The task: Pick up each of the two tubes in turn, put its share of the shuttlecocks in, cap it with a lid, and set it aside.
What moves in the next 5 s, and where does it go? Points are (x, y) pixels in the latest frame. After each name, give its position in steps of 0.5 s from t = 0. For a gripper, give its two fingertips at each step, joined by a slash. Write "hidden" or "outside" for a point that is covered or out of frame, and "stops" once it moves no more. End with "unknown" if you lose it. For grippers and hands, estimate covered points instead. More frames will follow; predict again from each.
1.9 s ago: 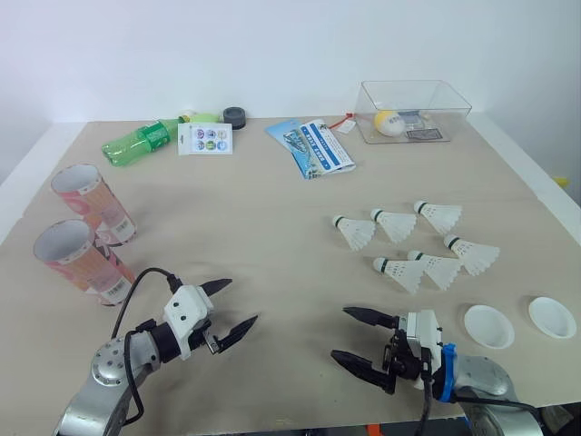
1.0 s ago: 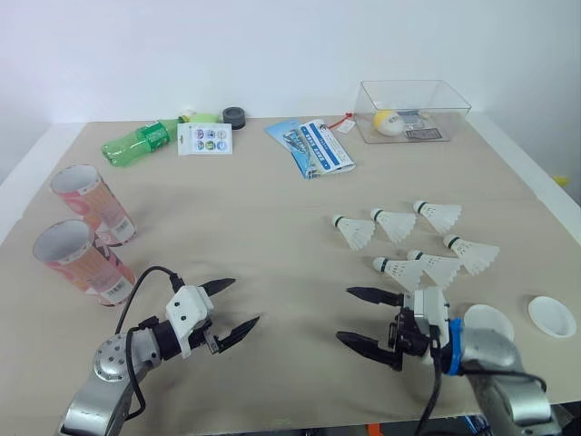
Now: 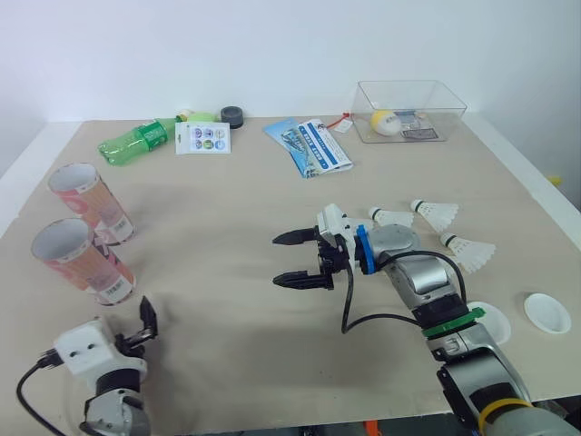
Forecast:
pink and orange tube: (85, 262) (88, 258) (98, 255) (107, 253) (158, 253) (236, 255) (286, 255) (296, 253) (304, 252) stops
white shuttlecock: hidden hidden hidden hidden hidden hidden (410, 272) (415, 273) (420, 274) stops
white shuttlecock: (353, 230) (351, 229) hidden hidden hidden hidden (363, 229) (368, 231) (373, 232) stops
white shuttlecock: (434, 266) (433, 266) (432, 265) (430, 264) hidden hidden hidden hidden (455, 269) stops
white round lid: (486, 323) (485, 322) (484, 321) (483, 320) (486, 321) (493, 324) (499, 326) (504, 327) (508, 328) hidden hidden
left gripper: (91, 300)/(144, 295) (90, 282)/(138, 277) (96, 276)/(144, 274) (103, 269)/(150, 272) (151, 263)/(184, 277) (228, 258)/(238, 287) (277, 255)/(273, 293) (286, 254)/(282, 290) (293, 253)/(290, 289) stops
right gripper: (272, 241)/(272, 281) (271, 238)/(271, 277) (276, 237)/(274, 276) (280, 236)/(278, 276) (299, 236)/(294, 276) (327, 236)/(319, 277) (360, 245)/(351, 285) (402, 267)/(392, 302) (436, 284)/(424, 315) (439, 285)/(418, 312) (442, 285)/(412, 308)

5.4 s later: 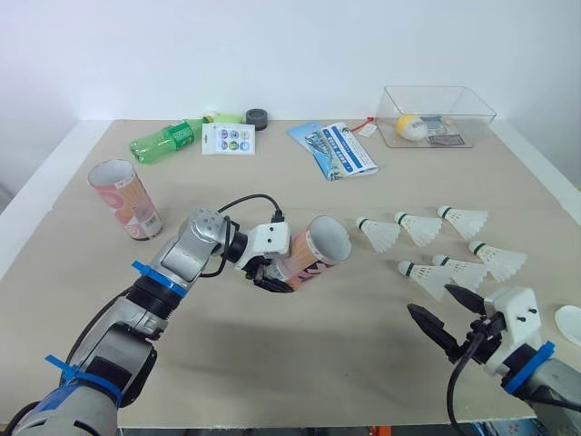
pink and orange tube: (310, 254) (310, 254) (310, 254) (310, 254) (310, 254) (314, 251) (317, 248) (319, 246) (320, 243) (313, 237) (310, 235)
white shuttlecock: (426, 276) (427, 273) (428, 271) (429, 271) (429, 273) (404, 231) (379, 199) (359, 216) (342, 229) hidden hidden
white shuttlecock: (461, 272) (464, 265) (467, 258) (468, 258) (468, 258) (471, 259) (474, 260) (473, 259) (472, 259) (463, 255) (462, 253)
left gripper: (297, 254)/(294, 291) (297, 254)/(294, 291) (297, 254)/(294, 291) (298, 254)/(295, 292) (298, 254)/(296, 292) (301, 253)/(299, 290) (304, 251)/(302, 287) (306, 248)/(304, 284) (307, 244)/(304, 280) (301, 238)/(298, 275) (299, 236)/(296, 272)
right gripper: (445, 285)/(407, 305) (464, 279)/(425, 298) (484, 273)/(443, 292) (454, 270)/(414, 285) (427, 275)/(411, 277) (398, 242)/(390, 244) (372, 213)/(371, 221) (355, 203)/(358, 235) (364, 186)/(362, 234) (399, 207)/(372, 233) (370, 232)/(352, 241)

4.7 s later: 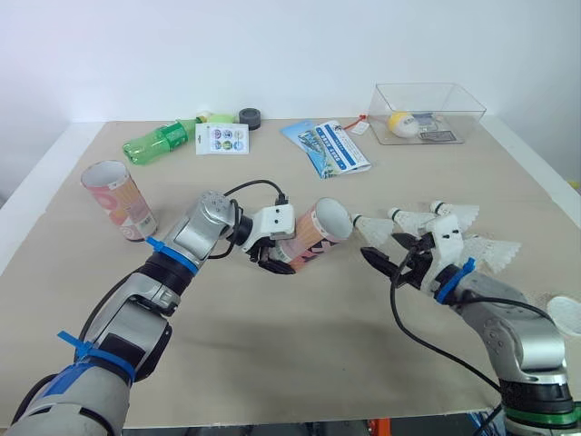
white shuttlecock: (372, 229) (374, 230) (380, 200) (381, 157) (345, 205) hidden hidden hidden hidden hidden hidden
white shuttlecock: (459, 253) (463, 253) (461, 253) (458, 253) (463, 253) (467, 255) (466, 255) (466, 254) (466, 255) (466, 257) (437, 239)
right gripper: (391, 234)/(360, 249) (356, 231)/(346, 235) (368, 205)/(361, 209) (376, 172)/(372, 176) (350, 216)/(342, 224) (404, 134)/(385, 186) (494, 228)/(457, 242) (495, 245)/(458, 260) (488, 255)/(448, 269) (471, 260)/(437, 267) (442, 241)/(418, 249)

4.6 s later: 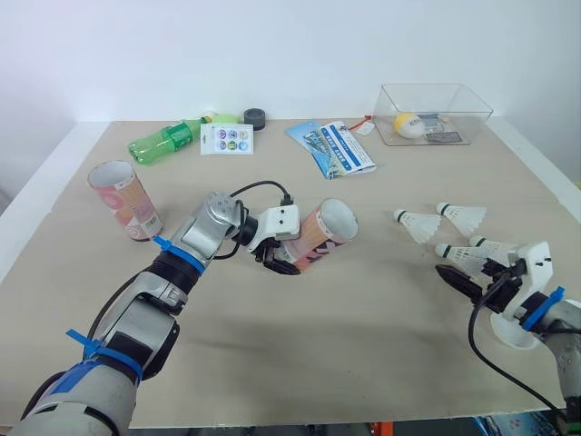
pink and orange tube: (316, 235) (318, 233) (320, 230) (322, 227) (320, 227) (320, 227) (320, 227) (318, 225) (316, 224) (320, 226) (326, 229)
white shuttlecock: (466, 258) (430, 234) (394, 210) (358, 185) (361, 182) (342, 207) (334, 215) (332, 214) (330, 213) (333, 215) (337, 217)
left gripper: (303, 237)/(300, 273) (305, 234)/(302, 271) (306, 232)/(304, 268) (308, 229)/(305, 265) (306, 229)/(304, 265) (307, 229)/(304, 265) (306, 229)/(303, 265) (304, 228)/(301, 264) (302, 227)/(300, 263) (307, 228)/(305, 264) (316, 234)/(316, 268)
right gripper: (468, 261)/(435, 266) (436, 236)/(413, 245) (404, 212)/(392, 224) (372, 188)/(370, 203) (369, 190)/(362, 202) (357, 179)/(352, 196) (354, 148)/(353, 166) (340, 172)/(341, 185) (325, 196)/(329, 204) (334, 200)/(336, 206) (356, 205)/(357, 210)

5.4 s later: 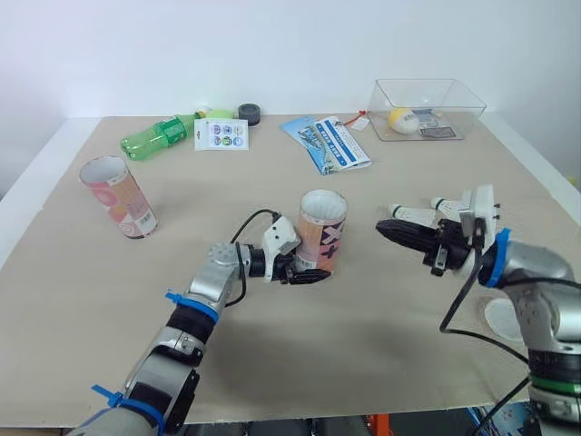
pink and orange tube: (320, 233) (320, 248) (326, 257) (331, 266) (334, 269) (337, 266) (336, 248) (333, 233) stops
white shuttlecock: (322, 217) (323, 236) (329, 246) (335, 255) (338, 258) (342, 254) (340, 236) (338, 218) hidden hidden hidden
white round lid: (509, 320) (509, 320) (511, 320) (512, 320) (510, 318) (488, 274) (423, 199) (359, 193) (344, 200) (340, 204) (338, 205)
left gripper: (322, 243)/(331, 273) (320, 253)/(329, 284) (325, 263)/(333, 295) (330, 272)/(337, 306) (333, 273)/(339, 308) (335, 270)/(342, 304) (335, 255)/(341, 286) (331, 242)/(340, 272) stops
right gripper: (377, 223)/(376, 227) (396, 239)/(385, 257) (448, 272)/(434, 296) (500, 305)/(483, 336) (503, 325)/(497, 336) (485, 288)/(482, 294) (430, 216)/(429, 221) (370, 210)/(374, 215) (359, 213)/(362, 219) (350, 212)/(363, 223) (343, 206)/(351, 215)

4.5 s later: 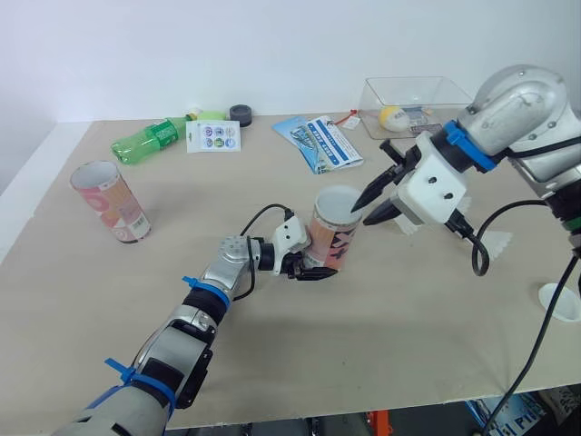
right gripper: (350, 212)/(363, 223) (343, 206)/(351, 215) (335, 200)/(338, 206) (331, 206)/(332, 212) (331, 201)/(332, 207) (331, 196)/(332, 202) (326, 200)/(327, 205) (319, 204)/(320, 210) (312, 205)/(313, 211) (311, 210)/(313, 216) (311, 213)/(312, 219)

